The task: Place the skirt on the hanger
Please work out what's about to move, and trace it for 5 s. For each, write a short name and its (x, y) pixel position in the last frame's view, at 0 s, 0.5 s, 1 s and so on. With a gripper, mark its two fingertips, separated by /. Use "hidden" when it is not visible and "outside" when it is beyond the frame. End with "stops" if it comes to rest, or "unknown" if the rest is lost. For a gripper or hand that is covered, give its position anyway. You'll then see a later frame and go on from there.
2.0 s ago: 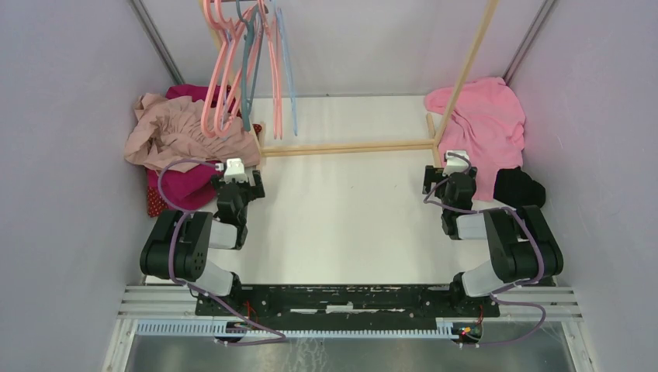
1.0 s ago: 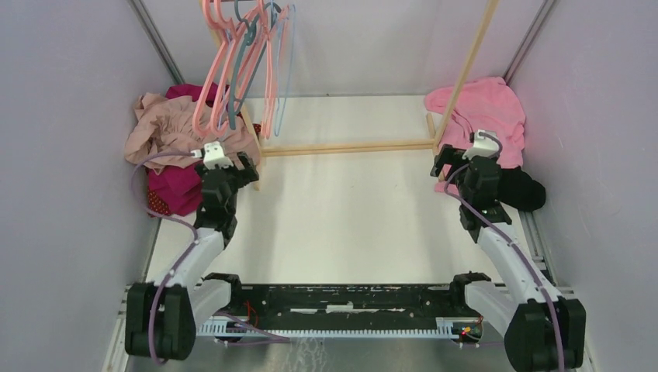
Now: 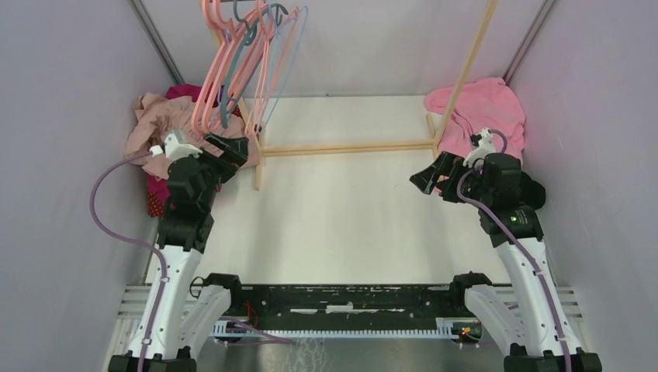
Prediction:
robot's left gripper: (227, 156)/(245, 139) (229, 169)/(251, 153) (225, 200)/(248, 183) (199, 188)/(221, 167) (177, 171)/(194, 147) (186, 153)/(197, 137) (189, 150)/(189, 150) (189, 164)/(199, 151) (193, 157)/(204, 144) (195, 149)/(202, 140) (191, 147)/(191, 147)
robot's right gripper: (413, 177)/(435, 183) (412, 178)/(433, 186) (407, 179)/(426, 188) (387, 172)/(406, 180) (369, 176)/(388, 181) (367, 175)/(386, 178) (367, 176)/(385, 180) (365, 179)/(383, 182) (364, 179)/(382, 182) (362, 180)/(380, 183) (362, 185)/(380, 188)

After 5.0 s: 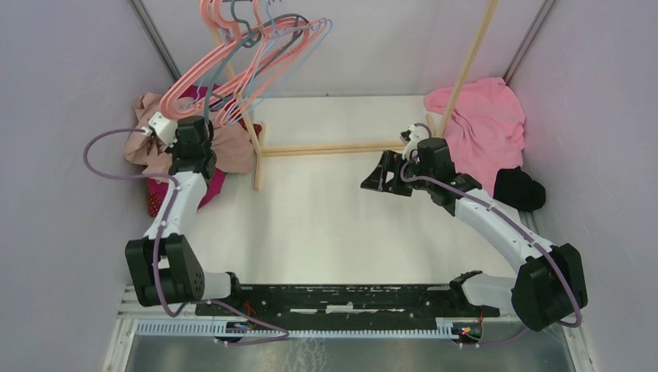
dusty pink ruffled skirt: (188, 139) (191, 167) (208, 191) (248, 217) (309, 249) (331, 239) (333, 234) (334, 233) (337, 225) (352, 207) (371, 200)
robot's left gripper: (190, 147)/(190, 147) (199, 182)/(199, 182) (233, 194)/(233, 194) (286, 200)/(286, 200) (359, 216)/(359, 216) (351, 201)/(361, 204) (301, 231)/(313, 233) (299, 227)/(299, 227) (327, 170)/(327, 170) (375, 107)/(375, 107) (329, 182)/(329, 182)
robot's right gripper: (362, 185)/(380, 188) (362, 185)/(380, 187) (364, 173)/(383, 175) (359, 164)/(379, 165) (382, 165)/(405, 167) (388, 188)/(411, 190) (365, 213)/(387, 207) (368, 213)/(392, 207) (372, 210)/(395, 203) (383, 204)/(406, 197) (398, 188)/(421, 184)

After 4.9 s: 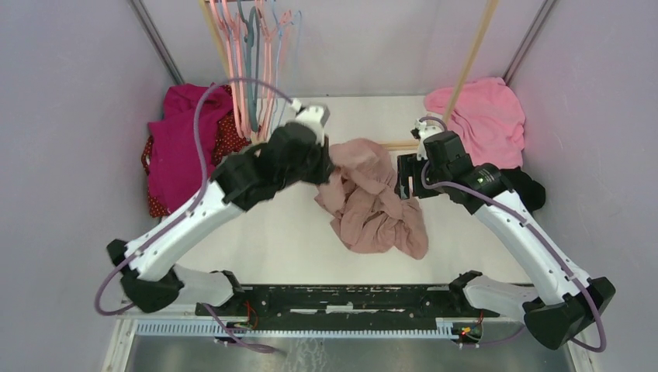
dusty pink ruffled skirt: (372, 198) (365, 208) (362, 212) (362, 212) (361, 214) (359, 227) (363, 233) (364, 234) (363, 233) (364, 229) (369, 207)
robot's left gripper: (334, 165)/(334, 165) (296, 253)/(296, 253) (301, 249)/(308, 249) (311, 237)/(317, 237) (310, 229)/(317, 230) (316, 214)/(323, 214) (341, 198)/(348, 198) (332, 209)/(336, 209) (318, 211)/(320, 211) (314, 211)/(316, 211) (304, 201)/(306, 201)
robot's right gripper: (397, 189)/(420, 185) (381, 179)/(404, 177) (361, 170)/(382, 166) (364, 182)/(372, 180) (385, 211)/(385, 211) (392, 275)/(399, 275) (374, 221)/(390, 216) (366, 211)/(383, 206) (356, 222)/(371, 215) (373, 198)/(373, 198) (385, 139)/(385, 139)

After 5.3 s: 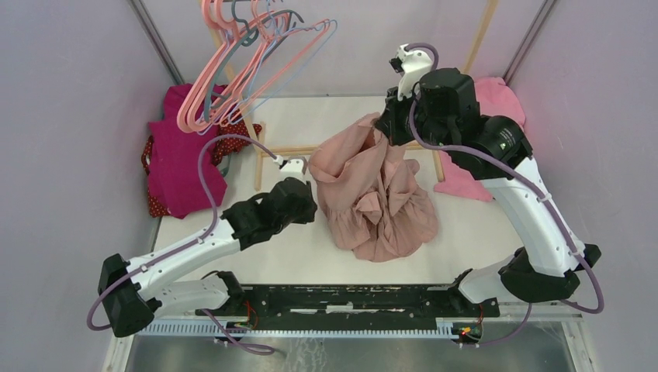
dusty pink ruffled skirt: (373, 192) (374, 196) (374, 200) (376, 197) (356, 203) (356, 216) (360, 224) (362, 227) (362, 227) (362, 227) (361, 212)
robot's left gripper: (310, 206)/(316, 206) (328, 228)/(335, 230) (346, 231)/(346, 231) (345, 189)/(345, 189) (324, 157)/(324, 157) (295, 108)/(295, 108) (334, 191)/(339, 192) (344, 183)/(352, 185) (334, 170)/(356, 174) (340, 174)/(364, 179) (351, 180)/(351, 180)
robot's right gripper: (379, 122)/(379, 122) (386, 139)/(386, 139) (395, 141)/(395, 141) (403, 139)/(403, 139) (400, 138)/(400, 138) (396, 149)/(396, 149) (397, 184)/(397, 184) (404, 199)/(404, 199) stops

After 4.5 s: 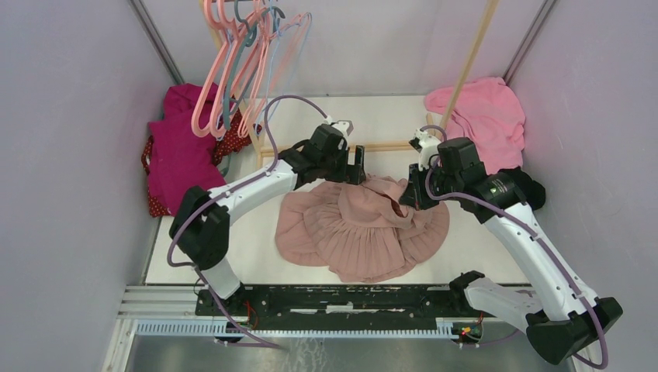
dusty pink ruffled skirt: (362, 227) (361, 210) (359, 194) (358, 177) (354, 188) (353, 198) (354, 205) (354, 209) (357, 223) (360, 236) (363, 247)
robot's left gripper: (340, 175)/(364, 179) (351, 180)/(351, 180) (332, 137)/(332, 137) (298, 124)/(298, 124) (305, 212)/(305, 212) (301, 234)/(301, 234) (300, 261)/(300, 261) (299, 266)/(305, 266) (308, 254)/(315, 254) (323, 222)/(336, 222) (345, 221)/(360, 223)
robot's right gripper: (400, 200)/(400, 200) (400, 201)/(400, 201) (395, 158)/(395, 158) (403, 137)/(403, 137) (397, 218)/(397, 218) (390, 204)/(401, 203) (380, 162)/(395, 163) (371, 175)/(387, 175) (390, 183)/(390, 183) (379, 247)/(379, 247) (379, 246)/(396, 240)

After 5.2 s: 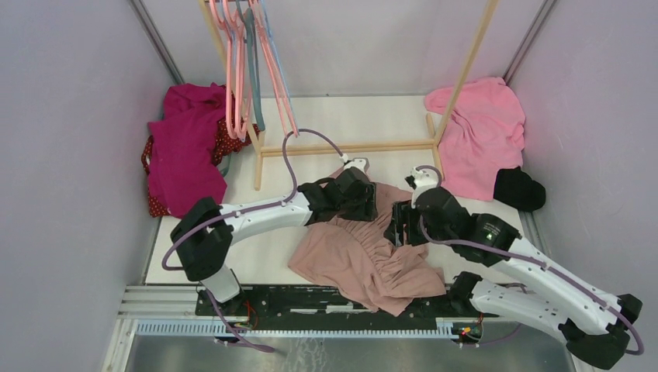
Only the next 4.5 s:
dusty pink ruffled skirt: (366, 247) (366, 247) (366, 248) (353, 250) (342, 253) stops
robot's left gripper: (359, 213)/(376, 215) (361, 213)/(384, 216) (360, 218)/(360, 218) (312, 236)/(312, 236) (308, 242)/(308, 242) (316, 227)/(320, 227) (334, 257)/(337, 257) (323, 274)/(324, 274) (306, 285)/(306, 285) (307, 282)/(307, 282)
robot's right gripper: (385, 233)/(404, 229) (394, 225)/(412, 224) (394, 214)/(410, 215) (379, 211)/(388, 212) (357, 244)/(364, 240) (355, 291)/(362, 285) (346, 290)/(353, 281) (371, 246)/(383, 243) (355, 250)/(367, 247) (333, 276)/(336, 272)

